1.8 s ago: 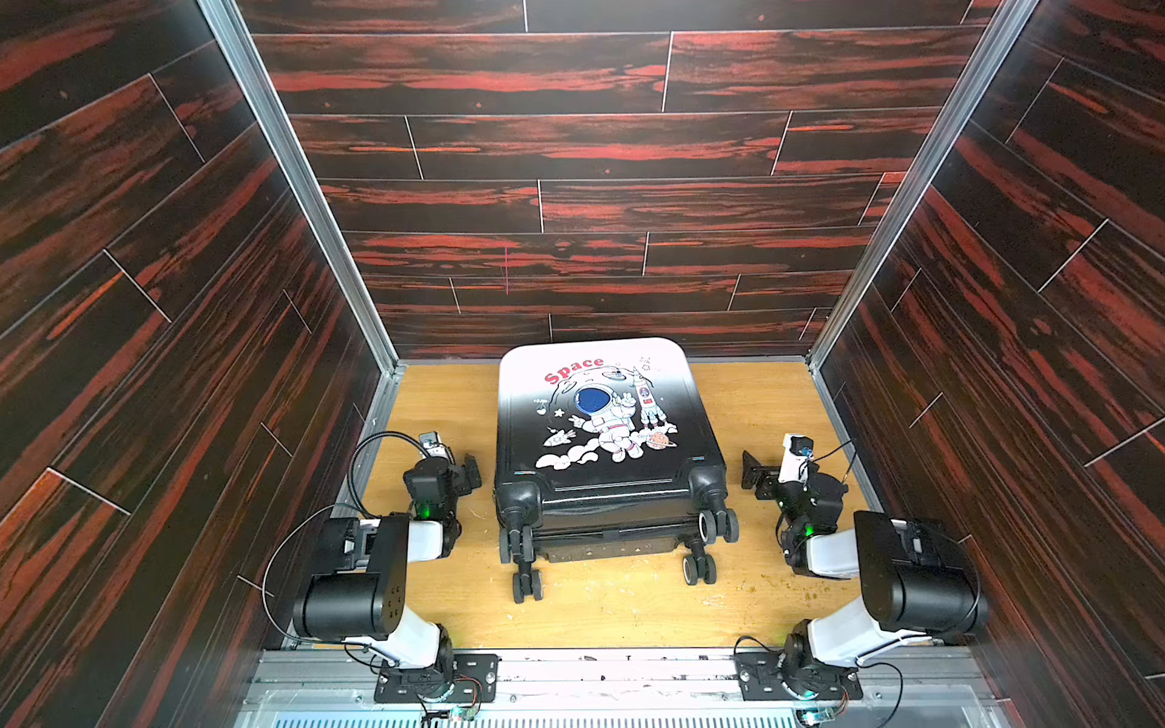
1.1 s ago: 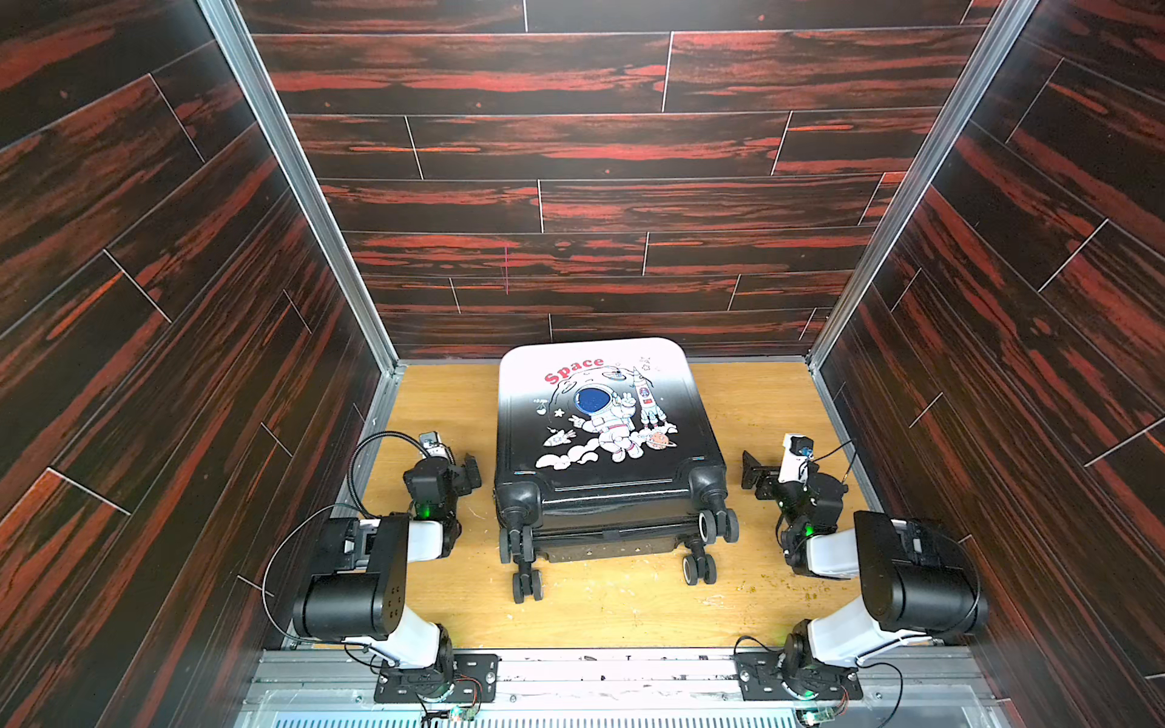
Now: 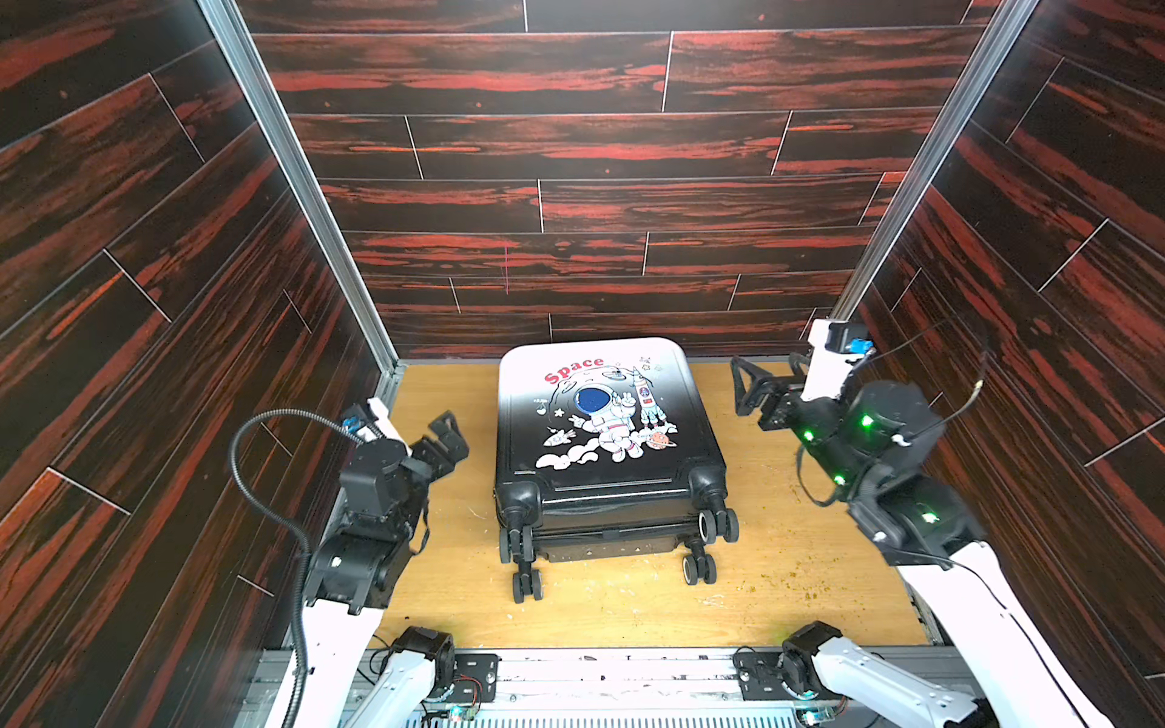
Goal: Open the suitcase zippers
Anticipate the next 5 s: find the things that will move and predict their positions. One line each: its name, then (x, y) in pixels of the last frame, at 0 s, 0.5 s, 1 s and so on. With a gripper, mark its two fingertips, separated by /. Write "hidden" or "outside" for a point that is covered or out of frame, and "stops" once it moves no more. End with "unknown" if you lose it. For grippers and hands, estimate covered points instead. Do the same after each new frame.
space astronaut suitcase: (608, 453) (618, 452) (672, 432) (684, 428) (684, 428) (688, 426) (690, 426) (688, 426) (684, 425) (671, 411) (667, 402)
robot's left gripper: (412, 437)/(460, 415) (513, 499)/(553, 490) (619, 490)/(663, 500) (585, 518)/(604, 534) (607, 509)/(621, 523) (615, 503)/(621, 510) (625, 509)/(625, 509) (636, 523)/(636, 524) (640, 540)/(640, 541) stops
robot's right gripper: (733, 361)/(787, 358) (682, 474)/(718, 471) (679, 480)/(712, 478) (698, 495)/(727, 490) (693, 496)/(721, 489) (690, 499)/(715, 493) (688, 523)/(719, 521) (665, 516)/(690, 519) (641, 510)/(664, 516) (612, 487)/(635, 495) (611, 453)/(639, 459)

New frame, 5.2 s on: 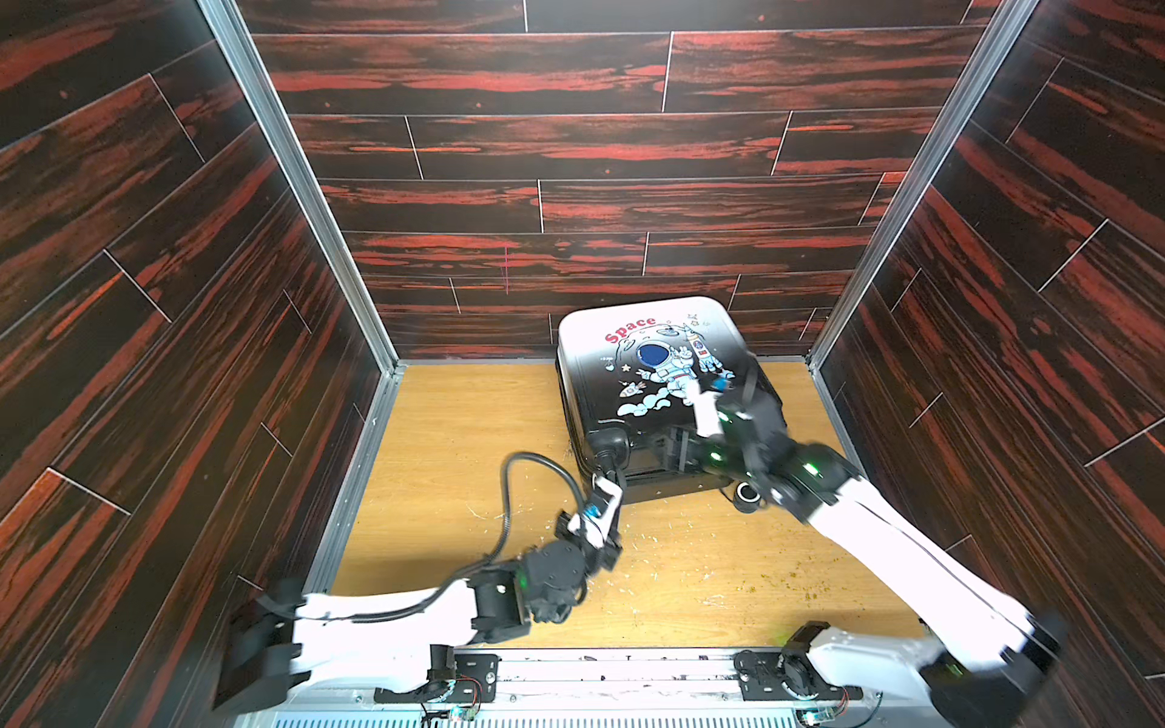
space astronaut suitcase: (668, 400) (668, 400) (668, 400) (669, 400) (671, 400) (675, 399) (678, 397) (679, 395) (676, 396) (679, 396) (692, 396)
robot's left gripper: (620, 495)/(628, 501) (591, 463)/(635, 469) (595, 478)/(632, 475) (609, 477)/(632, 472) (615, 469)/(638, 464) (627, 467)/(650, 459) (635, 462)/(657, 453) (639, 461)/(660, 451) (636, 463)/(656, 453) (610, 469)/(630, 463) (640, 471)/(658, 464)
robot's right gripper: (649, 442)/(679, 444) (681, 473)/(714, 472) (673, 497)/(703, 494) (661, 514)/(684, 500) (632, 527)/(654, 503) (615, 504)/(639, 482) (613, 500)/(630, 487) (611, 491)/(616, 487) (612, 493)/(612, 493) (639, 503)/(648, 497) (628, 513)/(648, 499)

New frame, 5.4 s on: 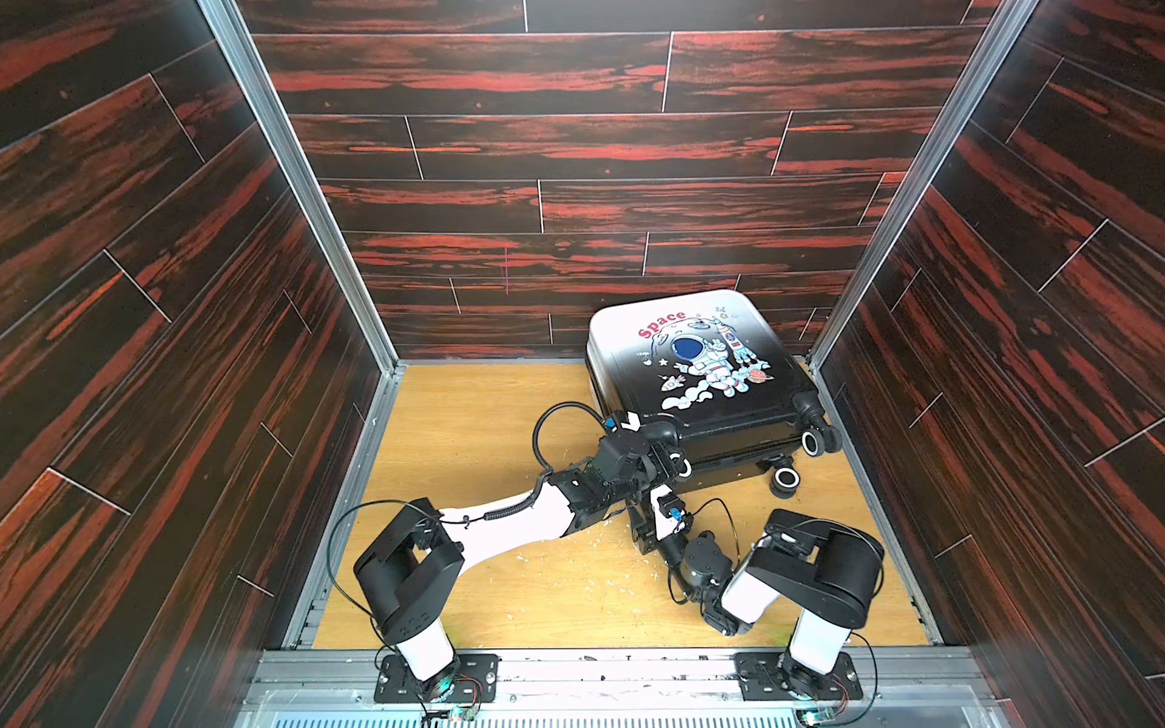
space astronaut suitcase: (703, 395) (702, 398) (701, 401) (711, 405) (679, 399) (651, 398) (660, 403) (670, 406) (670, 406) (623, 420) (541, 471)
robot's left gripper: (674, 465)/(691, 457) (675, 458)/(690, 449) (660, 462)/(677, 454) (667, 473)/(686, 468) (680, 477)/(699, 472) (667, 475)/(688, 467) (679, 491)/(727, 512) (556, 320)/(603, 306) (520, 335)/(550, 318) (494, 356)/(527, 333) (522, 408)/(557, 400)
robot's right gripper: (627, 499)/(653, 487) (643, 485)/(655, 482) (665, 495)/(665, 495) (725, 457)/(742, 460) (772, 394)/(791, 410) (722, 375)/(741, 383) (710, 433)/(733, 438) (789, 392)/(818, 411) (747, 327)/(764, 342) (665, 327)/(671, 337) (666, 362)/(687, 366)

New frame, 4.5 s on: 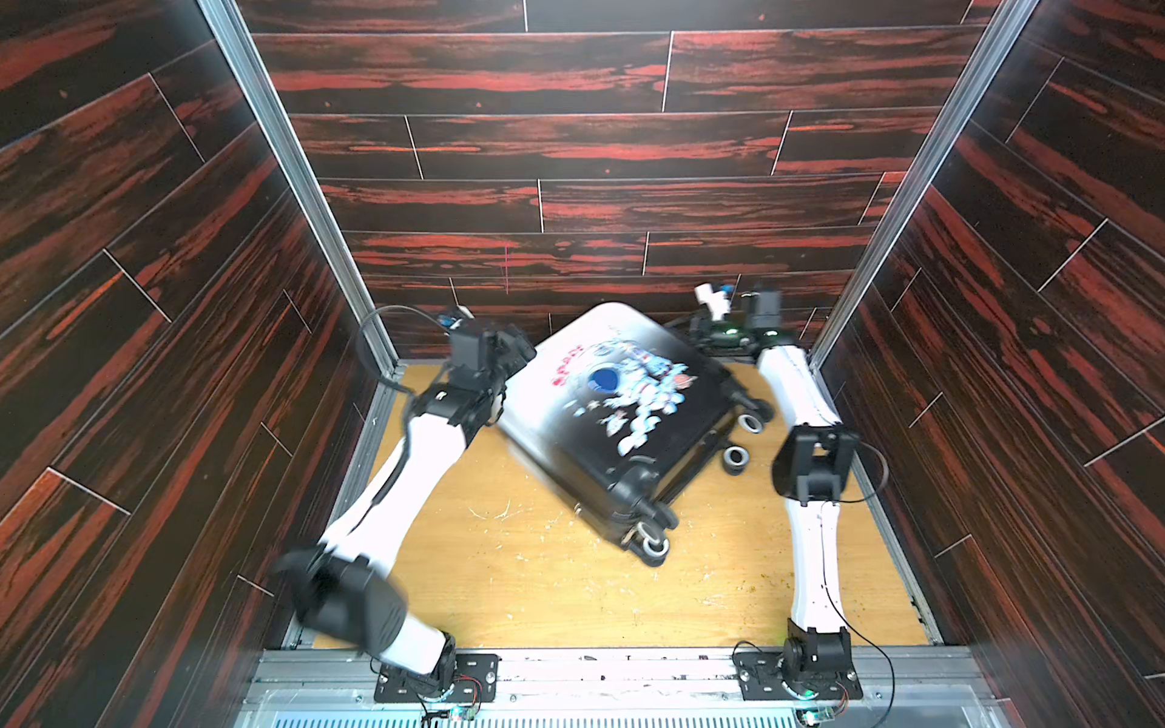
space astronaut suitcase: (623, 420) (541, 471) (541, 471) (535, 450) (530, 430) stops
robot's left gripper: (494, 356)/(527, 333) (522, 407)/(557, 399) (606, 578)/(608, 580) (638, 554)/(639, 555) (631, 502)/(635, 505) (578, 466)/(592, 472) (547, 452)/(564, 457) (531, 452)/(548, 457) (530, 458)/(548, 462) (539, 462)/(558, 466) (586, 473)/(626, 462)
robot's right gripper: (665, 327)/(671, 337) (666, 362)/(687, 366) (704, 472)/(725, 472) (696, 522)/(709, 512) (635, 550)/(644, 532) (609, 542)/(629, 507) (594, 535)/(613, 509) (596, 528)/(605, 516) (597, 525)/(597, 524) (613, 520)/(614, 520) (615, 517)/(615, 516)

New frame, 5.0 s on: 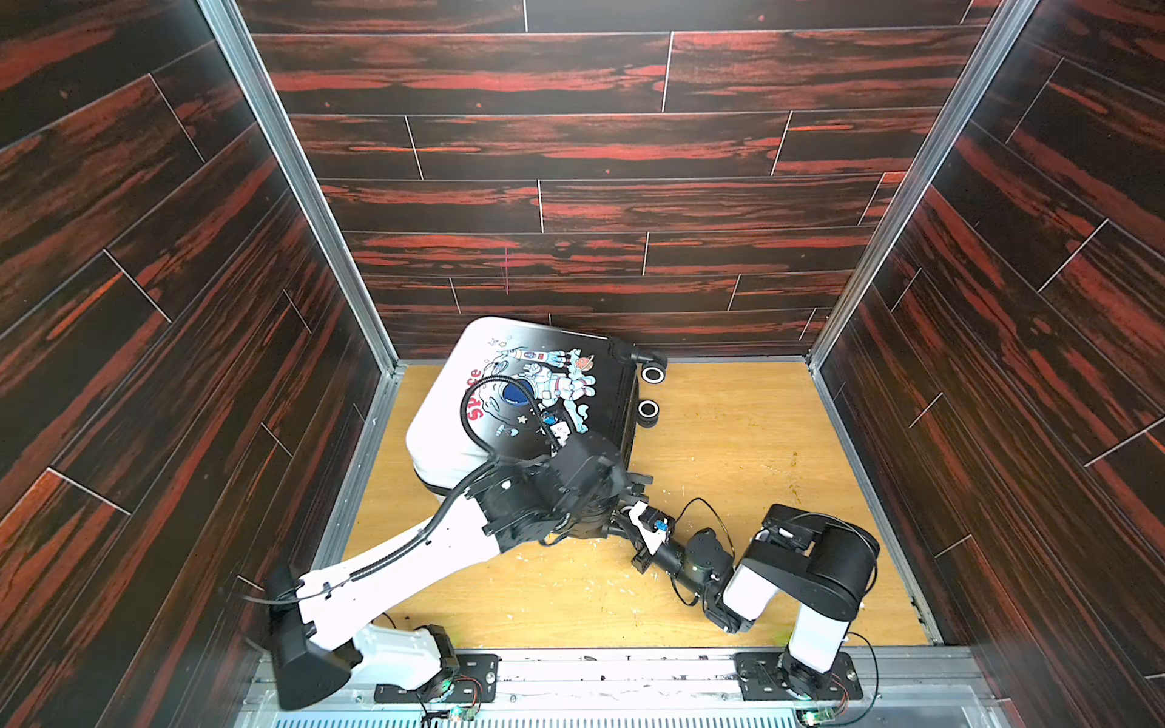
robot's left gripper: (586, 473)/(626, 462) (590, 506)/(620, 481) (599, 501)/(626, 474) (602, 496)/(620, 472) (590, 498)/(606, 475) (573, 503)/(588, 482) (567, 505)/(583, 485) (568, 505)/(583, 484) (565, 503)/(580, 483) (564, 503)/(579, 483) (559, 511)/(575, 491)
robot's right gripper: (615, 517)/(615, 516) (605, 516)/(605, 515) (598, 518)/(599, 517) (596, 518)/(597, 517) (602, 516)/(602, 515) (612, 501)/(612, 500) (579, 537)/(592, 509) (569, 532)/(583, 510) (569, 515)/(571, 512) (576, 512)/(577, 511) (594, 500)/(595, 499)

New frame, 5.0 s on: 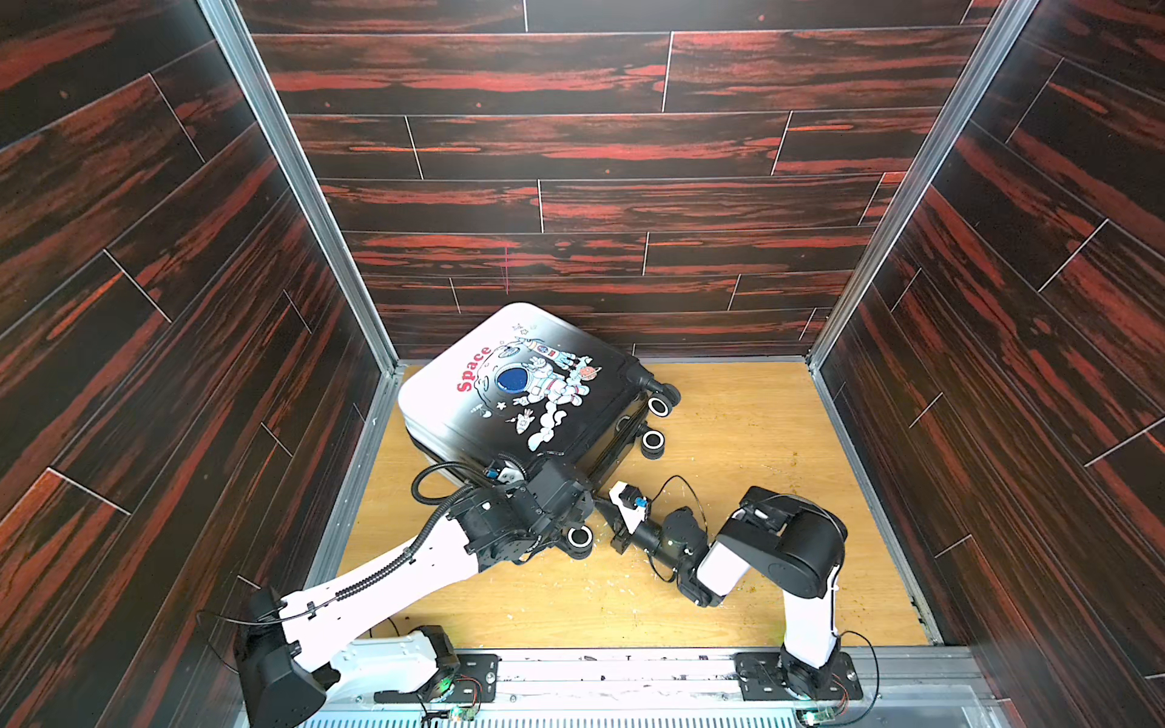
space astronaut suitcase: (528, 420) (546, 422) (562, 418) (574, 412) (582, 406) (584, 402) (582, 400) (581, 400) (581, 400) (581, 400) (595, 399)
robot's left gripper: (559, 511)/(575, 491) (539, 517)/(558, 502) (514, 507)/(536, 497) (498, 494)/(520, 485) (494, 476)/(517, 469) (472, 451)/(502, 444) (482, 434)/(531, 420) (636, 469)/(673, 448) (671, 457)/(687, 443) (666, 454)/(675, 444) (644, 450)/(648, 446)
robot's right gripper: (594, 500)/(595, 499) (636, 472)/(637, 472) (666, 474)/(667, 473) (684, 469)/(685, 468) (688, 468)/(689, 467) (675, 480)/(676, 480) (668, 483)/(669, 483) (666, 484)/(668, 484) (666, 485)/(667, 485) (669, 484)/(670, 484) (687, 476)/(688, 476)

